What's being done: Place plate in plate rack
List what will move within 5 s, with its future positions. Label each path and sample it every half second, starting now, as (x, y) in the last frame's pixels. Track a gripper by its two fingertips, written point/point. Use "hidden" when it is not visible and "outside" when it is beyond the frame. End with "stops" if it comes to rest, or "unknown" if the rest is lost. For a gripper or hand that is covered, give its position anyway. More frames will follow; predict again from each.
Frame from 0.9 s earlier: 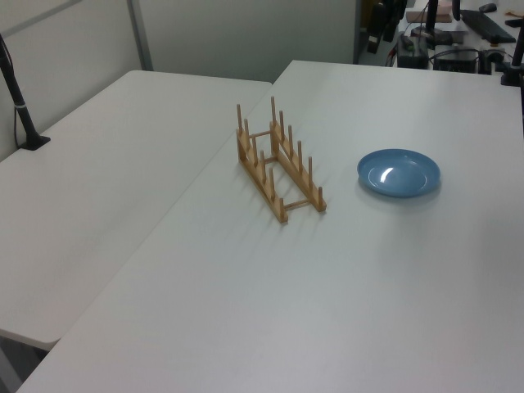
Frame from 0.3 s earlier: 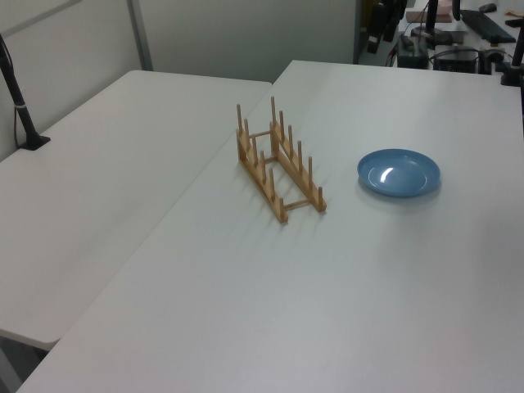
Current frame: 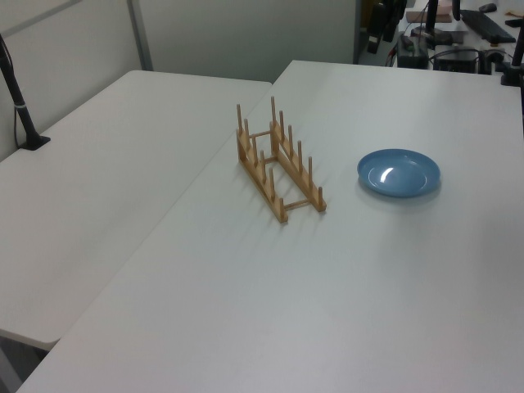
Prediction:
blue plate: (399, 173) (399, 173) (399, 173) (399, 173) (396, 171) (386, 169) (379, 150) (362, 93) (317, 43) (285, 64) (268, 79)
gripper: (386, 42)/(372, 53) (395, 51)/(398, 67) (394, 92)/(398, 110) (388, 128)/(392, 146) (384, 151)/(385, 161) (381, 151)/(381, 154) (377, 132)/(377, 134) (370, 61)/(370, 62) (336, 13)/(335, 15) (305, 32)/(304, 34) (290, 46)/(289, 48)

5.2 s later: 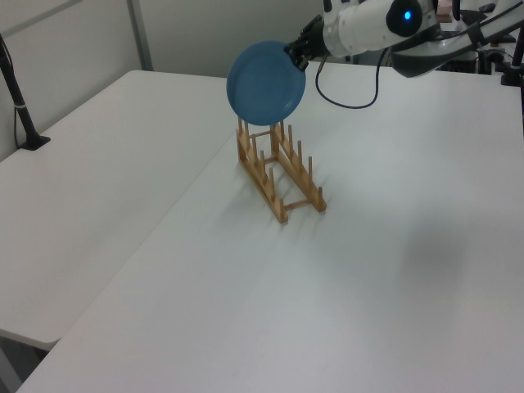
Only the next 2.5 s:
blue plate: (266, 83) (268, 104) (269, 119) stops
gripper: (289, 49)/(288, 51) (287, 69)/(286, 71) (286, 77)/(283, 86) (295, 53)/(279, 83) (317, 35)/(291, 52) (357, 46)/(327, 56)

